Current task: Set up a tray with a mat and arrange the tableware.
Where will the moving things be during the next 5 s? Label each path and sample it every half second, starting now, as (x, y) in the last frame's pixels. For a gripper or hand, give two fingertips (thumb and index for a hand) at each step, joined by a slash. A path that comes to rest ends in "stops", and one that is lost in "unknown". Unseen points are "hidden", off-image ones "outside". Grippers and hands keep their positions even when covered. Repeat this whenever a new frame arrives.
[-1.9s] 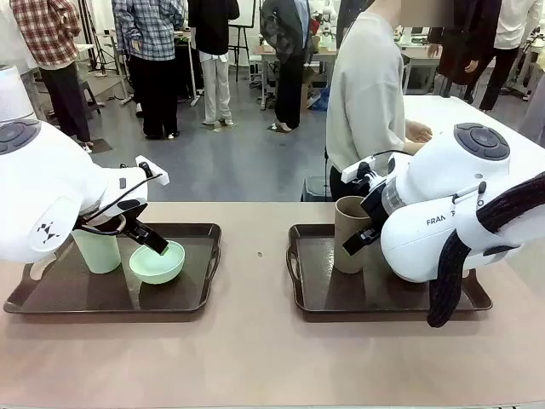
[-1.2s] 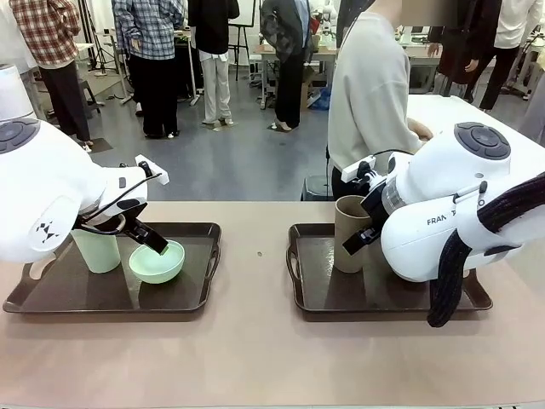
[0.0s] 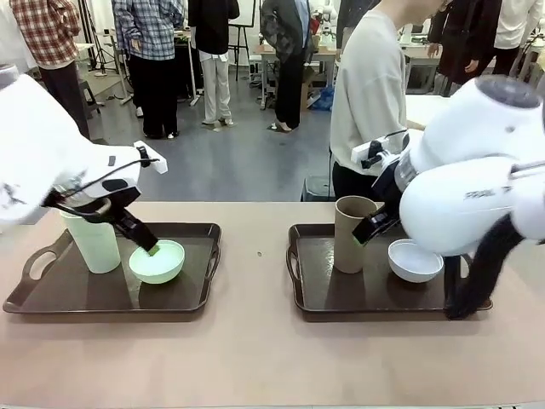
blue cloth mat: hidden (445, 122) (441, 129) (424, 138) (392, 141) (356, 144) (355, 160) (356, 171) (353, 176) (351, 178) (349, 181)
hand on the left: outside (456, 124)/(457, 131) (443, 131)/(444, 138) (414, 136)/(414, 146) (375, 137)/(372, 149) (334, 139)/(327, 150) (332, 147)/(321, 161) (333, 160)/(320, 170) (330, 162)/(316, 173) (327, 163)/(313, 174) (324, 165)/(310, 176)
hand on the right: outside (440, 114)/(451, 112) (440, 120)/(450, 121) (423, 123)/(433, 127) (399, 129)/(408, 132) (374, 136)/(382, 137) (378, 151)/(389, 154) (385, 160)/(396, 167) (384, 161)/(395, 171) (381, 160)/(393, 172) (379, 160)/(391, 172)
robot's left gripper: (154, 251)/(127, 230) (87, 268)/(60, 244) (77, 267)/(49, 242) (67, 238)/(45, 228) (6, 166)/(8, 189) outside outside stops
robot's right gripper: (391, 225)/(358, 242) (451, 255)/(405, 275) (462, 265)/(414, 285) (490, 257)/(443, 263) outside/(520, 227) outside outside outside stops

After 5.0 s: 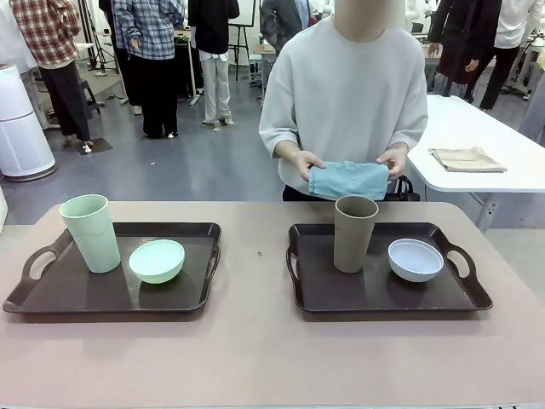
blue cloth mat: (349, 181) (341, 176) (339, 176) (340, 180) (348, 180) (355, 179) (357, 175) (356, 156) (355, 149) (351, 157) (348, 172)
hand on the left: (324, 165)/(310, 176) (322, 151)/(312, 164) (340, 143)/(342, 155) (351, 139)/(353, 154) (358, 136)/(363, 151) (360, 138)/(367, 150) (351, 126)/(358, 136) (350, 99)/(356, 104) (353, 87)/(360, 90) (351, 98)/(358, 100) (344, 125)/(350, 124)
hand on the right: (379, 160)/(391, 172) (371, 169)/(374, 180) (352, 147)/(360, 158) (349, 133)/(358, 149) (364, 135)/(368, 148) (371, 137)/(377, 148) (373, 145)/(380, 158) (377, 157)/(377, 173) (375, 152)/(375, 166) (370, 140)/(374, 152) (369, 135)/(373, 146)
robot's left gripper: outside outside outside outside (20, 150)/(4, 150) (129, 168)/(117, 152) (182, 195)/(174, 179) (178, 190)/(171, 173) (220, 179)/(216, 156) (290, 198)/(293, 173) (294, 198)/(299, 175)
robot's right gripper: outside outside outside outside outside/(537, 223) (502, 247)/(460, 230) (490, 256)/(448, 245) (488, 255)/(446, 244) (469, 237)/(427, 230) (455, 245)/(415, 238) (452, 243)/(413, 236)

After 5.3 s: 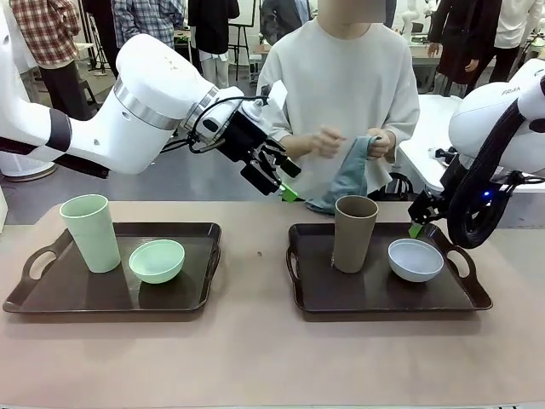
brown cup: (353, 233) (353, 233) (353, 233) (353, 233) (353, 233) (353, 233) (353, 233) (359, 231) (362, 228) (356, 222) (348, 202)
white bowl: (416, 260) (416, 260) (416, 260) (416, 260) (416, 260) (416, 260) (416, 260) (415, 260) (412, 262) (412, 259) (424, 232)
blue cloth mat: (346, 181) (344, 185) (342, 190) (344, 189) (344, 195) (346, 190) (356, 158) (360, 149) (360, 140) (356, 130) (359, 125)
hand on the left: (339, 141)/(345, 138) (349, 143)/(353, 142) (350, 152)/(353, 155) (341, 158)/(342, 165) (341, 172)/(337, 182) (350, 167)/(345, 177) (356, 113)/(359, 120) (319, 107)/(324, 114) (291, 95)/(297, 101) (284, 75)/(290, 80) (287, 65)/(294, 69)
hand on the right: (369, 131)/(372, 143) (365, 138)/(368, 149) (361, 146)/(363, 156) (374, 157)/(373, 169) (370, 173)/(373, 185) (360, 167)/(368, 177) (379, 118)/(374, 127) (413, 115)/(408, 124) (438, 100)/(429, 111) (445, 73)/(433, 85) (448, 62)/(435, 71)
robot's left gripper: (295, 199)/(300, 175) (294, 227)/(298, 202) (300, 240)/(302, 216) (316, 248)/(316, 225) (330, 245)/(329, 223) (342, 253)/(341, 230) (353, 254)/(353, 231) (363, 259)/(365, 237) (364, 253)/(365, 233) (361, 247)/(361, 235) (347, 233)/(346, 213)
robot's right gripper: (452, 244)/(413, 237) (458, 267)/(418, 258) (457, 266)/(417, 259) (457, 267)/(417, 259) (457, 268)/(417, 261) (457, 270)/(417, 263) (455, 270)/(416, 264) (437, 271)/(424, 269) (435, 273)/(425, 272) (432, 271)/(430, 271) (445, 238)/(443, 238)

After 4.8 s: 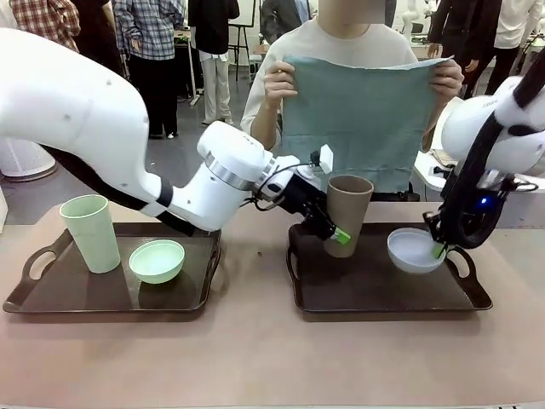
brown cup: (347, 216) (348, 181) (350, 145) (351, 155) (351, 154) (351, 153) (351, 153) (351, 153) (351, 153) (345, 170) (336, 205)
white bowl: (416, 250) (435, 205) (440, 195) (440, 196) (440, 196) (440, 196) (440, 196) (440, 196) (440, 196) (433, 208) (418, 235)
blue cloth mat: (359, 124) (360, 128) (364, 149) (375, 210) (380, 245) (388, 279) stops
hand on the left: (287, 65)/(294, 69) (287, 65)/(294, 69) (278, 133)/(281, 140) (295, 185)/(299, 199) (295, 247)/(298, 261) (306, 266)/(299, 285) (289, 222)/(284, 233) (290, 215)/(284, 223) (262, 198)/(254, 202) (270, 202)/(265, 210) outside
hand on the right: (448, 61)/(435, 70) (448, 62)/(434, 72) (450, 96)/(440, 104) (491, 187)/(489, 199) (503, 246)/(515, 254) (489, 278)/(509, 295) (441, 224)/(450, 231) (423, 213)/(432, 220) (392, 193)/(398, 199) (378, 201)/(383, 208) (385, 201)/(391, 209)
robot's left gripper: (349, 242)/(349, 223) (350, 211)/(349, 189) (353, 180)/(349, 156) (353, 188)/(349, 165) (353, 187)/(350, 164) (353, 187)/(350, 163) (353, 187)/(350, 163) (353, 187)/(350, 163) (353, 187)/(350, 163) (350, 193)/(346, 170) (340, 238)/(337, 215)
robot's right gripper: (437, 258)/(436, 258) (457, 212)/(456, 212) (464, 201)/(463, 200) (464, 202)/(462, 201) (464, 202)/(462, 201) (464, 202)/(462, 201) (464, 202)/(462, 201) (464, 202)/(462, 201) (464, 202)/(462, 201) (462, 207)/(460, 207) (438, 246)/(436, 245)

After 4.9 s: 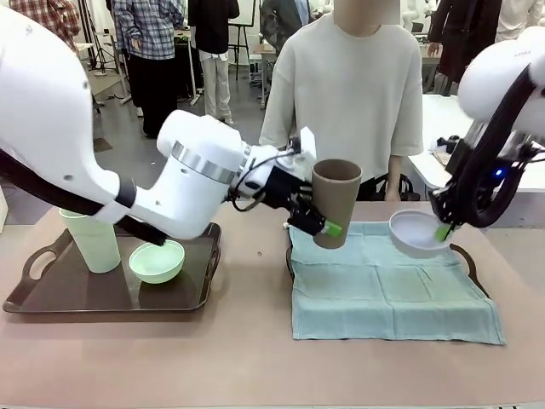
brown cup: (335, 203) (340, 216) (341, 222) (347, 227) (346, 238) stops
white bowl: (420, 233) (411, 240) (408, 245) (404, 255) (400, 258) (399, 262) stops
pinkish beige cloth mat: (468, 159) (468, 159) (468, 159) hidden hidden hidden hidden hidden (450, 130) (436, 132) (418, 134)
hand on the left: outside outside outside (311, 192)/(307, 200) (393, 181)/(390, 189) (421, 156)/(422, 165) outside outside (467, 139)/(468, 147) (447, 134)/(449, 143) (418, 131)/(421, 142)
hand on the right: (387, 202)/(393, 210) (377, 200)/(383, 207) (366, 196)/(374, 200) (379, 169)/(388, 170) (406, 140)/(416, 136) (413, 135)/(425, 131) (425, 136)/(433, 132) (446, 141)/(456, 139) (449, 126)/(461, 125) (432, 119)/(444, 118) (412, 122)/(423, 122)
robot's left gripper: (339, 231)/(336, 208) (346, 249)/(343, 225) (345, 251)/(342, 227) (350, 255)/(348, 229) (349, 265)/(347, 240) (349, 266)/(346, 239) (341, 265)/(337, 239) (312, 277)/(309, 252) (252, 255)/(244, 228) (200, 217)/(173, 195) (159, 206)/(120, 188)
robot's right gripper: (443, 240)/(441, 239) (429, 248)/(427, 247) (429, 250)/(427, 250) (425, 259)/(424, 259) (421, 263)/(419, 263) (426, 267)/(411, 266) (433, 259)/(407, 257) (442, 246)/(417, 242) (462, 231)/(435, 228) (492, 233)/(448, 229) (511, 233)/(461, 227)

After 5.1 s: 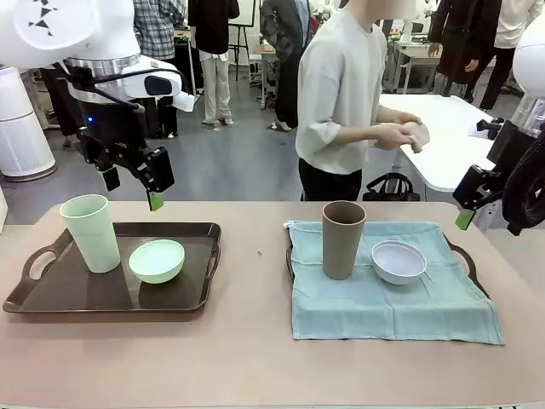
pinkish beige cloth mat: (415, 135) (382, 146) (316, 145) (235, 140) (182, 145) (155, 156) (139, 166) (129, 172) (125, 170) (134, 167) (143, 164)
hand on the left: (413, 131)/(417, 144) (366, 138)/(362, 149) (297, 135)/(289, 143) (221, 124)/(212, 129) (171, 127)/(172, 133) (139, 135)/(143, 139) (114, 148)/(109, 151) (99, 156)/(90, 158) (95, 155)/(86, 158) (104, 153)/(95, 156) (113, 150)/(104, 153)
hand on the right: (411, 123)/(422, 124) (393, 134)/(399, 135) (334, 136)/(341, 138) (258, 135)/(265, 143) (199, 144)/(202, 153) (178, 158)/(184, 166) (169, 164)/(176, 172) (163, 164)/(171, 173) (159, 160)/(169, 169) (168, 158)/(177, 167) (177, 156)/(186, 164)
robot's left gripper: (156, 207)/(117, 189) (160, 208)/(121, 190) (160, 208)/(121, 190) (139, 219)/(100, 206) (61, 220)/(27, 223) outside outside outside outside outside outside
robot's right gripper: (511, 233)/(462, 227) (511, 233)/(462, 227) (511, 233)/(462, 227) (522, 234)/(472, 226) (537, 233)/(493, 210) outside outside outside outside outside outside

